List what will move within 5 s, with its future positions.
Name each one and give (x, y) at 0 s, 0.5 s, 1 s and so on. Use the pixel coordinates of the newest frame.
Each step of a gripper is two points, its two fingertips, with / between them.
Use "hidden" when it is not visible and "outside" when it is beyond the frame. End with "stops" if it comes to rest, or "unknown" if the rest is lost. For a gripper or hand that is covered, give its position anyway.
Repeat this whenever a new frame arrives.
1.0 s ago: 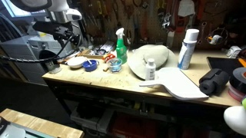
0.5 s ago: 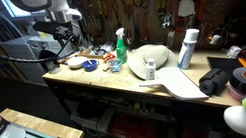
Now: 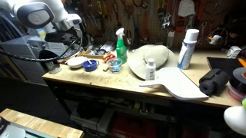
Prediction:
small metal spoon: (90, 62) (90, 62) (90, 62) (90, 62) (90, 62) (90, 62) (90, 62) (90, 62) (90, 62) (90, 61) (93, 53)
gripper: (86, 50)/(74, 49) (88, 57)/(77, 58) (89, 58)/(77, 61) (85, 57)/(74, 63) (85, 57)/(75, 63) (87, 54)/(78, 61) (88, 55)/(79, 62) (91, 59)/(85, 64) (93, 62)/(89, 64) (92, 64)/(91, 65) (92, 53)/(91, 54)

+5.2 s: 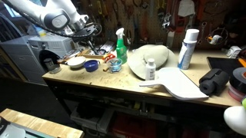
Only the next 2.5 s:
small metal spoon: (94, 50) (100, 51) (108, 53) (111, 56) (112, 60) (113, 62)
gripper: (94, 48)/(93, 49) (101, 48)/(99, 49) (110, 50)/(108, 51) (114, 52)/(113, 53) (115, 55)/(113, 56) (118, 50)/(111, 54)

